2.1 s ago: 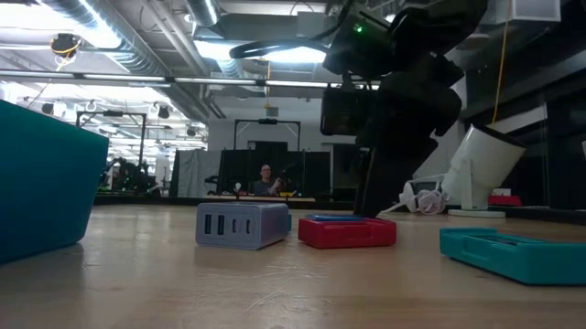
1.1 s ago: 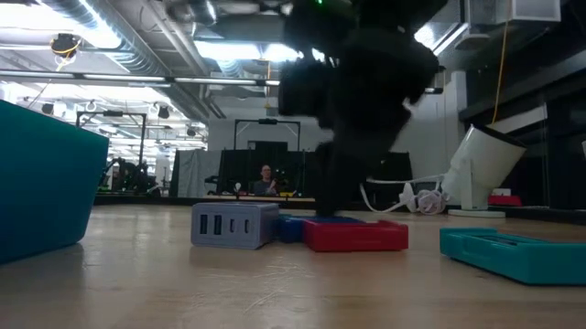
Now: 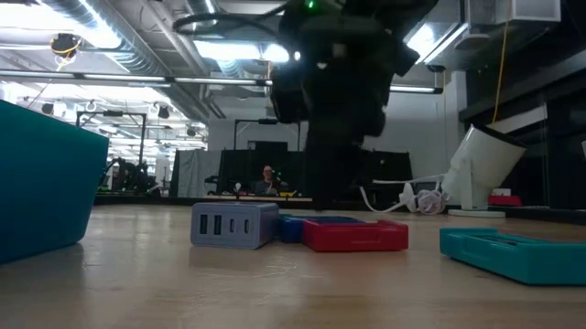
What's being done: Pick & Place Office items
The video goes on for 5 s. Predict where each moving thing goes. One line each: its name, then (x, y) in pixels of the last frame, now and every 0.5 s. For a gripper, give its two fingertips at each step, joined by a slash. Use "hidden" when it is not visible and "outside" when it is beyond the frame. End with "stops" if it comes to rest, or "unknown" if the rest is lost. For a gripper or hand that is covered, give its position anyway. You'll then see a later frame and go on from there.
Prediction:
small teal box: (273, 222) (273, 222) (282, 206) (292, 205) (302, 205) (361, 94) hidden hidden hidden hidden hidden
robot's left gripper: outside outside outside outside outside outside outside (207, 32)/(209, 13) (238, 63)/(246, 39) (247, 108)/(273, 73) (236, 149)/(290, 121)
robot's right gripper: (303, 191)/(312, 223) (243, 172)/(273, 201) (235, 223)/(273, 238) (249, 231)/(270, 239) (262, 233)/(270, 236) (309, 103)/(313, 107) (518, 54)/(519, 62) outside outside (577, 111)/(579, 132) (524, 100)/(517, 116)

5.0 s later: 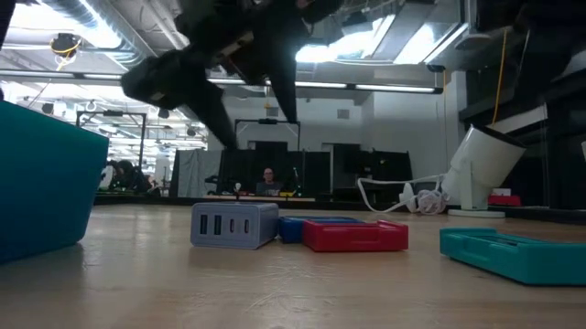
gray USB charger: (234, 225) (234, 225) (234, 225) (233, 225) (228, 224) (233, 172) (246, 86) hidden hidden hidden hidden
robot's left gripper: (236, 149)/(290, 121) (213, 171)/(290, 141) (207, 213)/(284, 195) (180, 249)/(266, 237) (174, 264)/(252, 257) (182, 261)/(241, 256) (248, 142)/(294, 121) outside outside stops
robot's right gripper: (524, 100)/(517, 116) (512, 98)/(501, 112) (513, 97)/(502, 112) (513, 98)/(501, 112) (511, 98)/(501, 112) (511, 98)/(501, 112) (505, 100)/(498, 113) (505, 99)/(498, 114) (502, 98)/(498, 114) stops

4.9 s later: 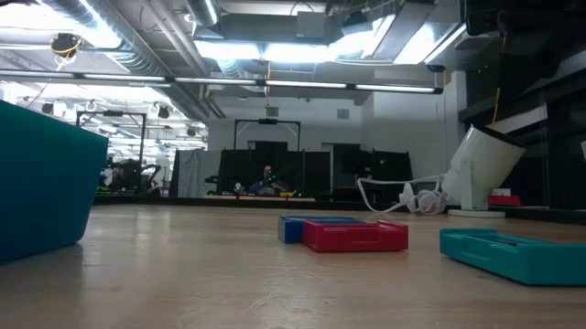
blue plastic case: (321, 229) (321, 229) (321, 229) (321, 229) (321, 229) (321, 229) (323, 229) (324, 229) (330, 220) (358, 171) (386, 122)
robot's left gripper: outside outside (211, 58)/(240, 11) (279, 136)/(307, 105) (268, 145)/(277, 121) (253, 197)/(250, 175) (287, 214)/(305, 191) (273, 242)/(292, 234) (279, 243)/(298, 244) (291, 257)/(301, 260) (316, 231)/(327, 226)
robot's right gripper: (499, 98)/(501, 114) (493, 96)/(495, 112) (482, 95)/(485, 111) (484, 76)/(483, 105) (391, 60)/(411, 85) (392, 17)/(418, 35) (394, 19)/(418, 37) (395, 18)/(418, 36) (393, 14)/(416, 34) (390, 10)/(414, 31) outside/(401, 13)

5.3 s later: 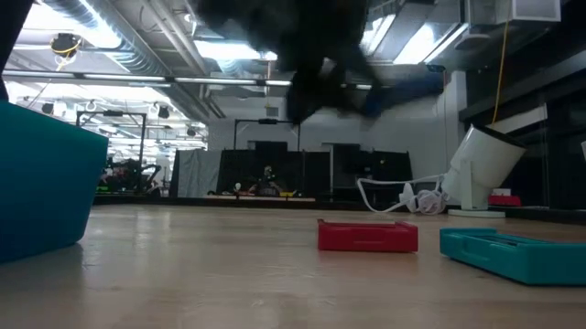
blue plastic case: (403, 93) hidden (465, 7) hidden hidden hidden hidden hidden hidden hidden hidden
robot's left gripper: (372, 127)/(383, 103) (451, 4)/outside (467, 49)/(477, 16) outside outside outside outside outside outside outside (377, 34)/(373, 9)

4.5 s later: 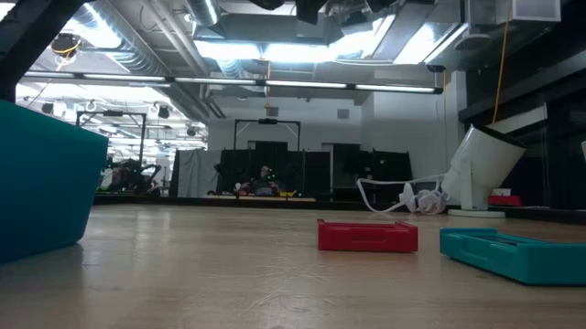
robot's left gripper: outside (377, 34)/(373, 9) (363, 79)/(363, 59) (349, 124)/(352, 99) (336, 131)/(333, 111) (340, 200)/(353, 184) (337, 230)/(354, 229) (341, 242)/(351, 239) outside outside outside
robot's right gripper: outside outside outside outside outside outside outside outside outside/(537, 22) outside outside

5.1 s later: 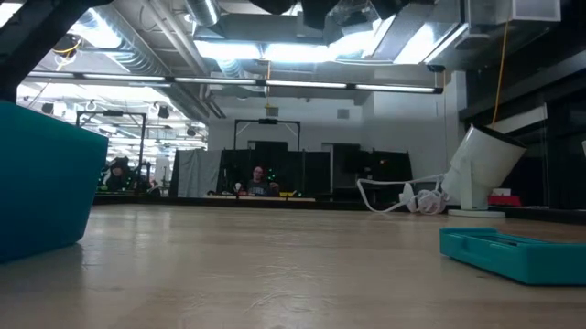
robot's left gripper: outside outside outside outside (377, 13)/outside (371, 60)/(368, 36) (379, 70)/(378, 42) (351, 104)/(352, 83) (335, 111)/(335, 91) (327, 111)/(323, 92) (329, 108)/(324, 88)
robot's right gripper: outside outside outside outside outside outside outside outside outside/(460, 12) (419, 56)/(495, 83) (456, 167)/(538, 174)

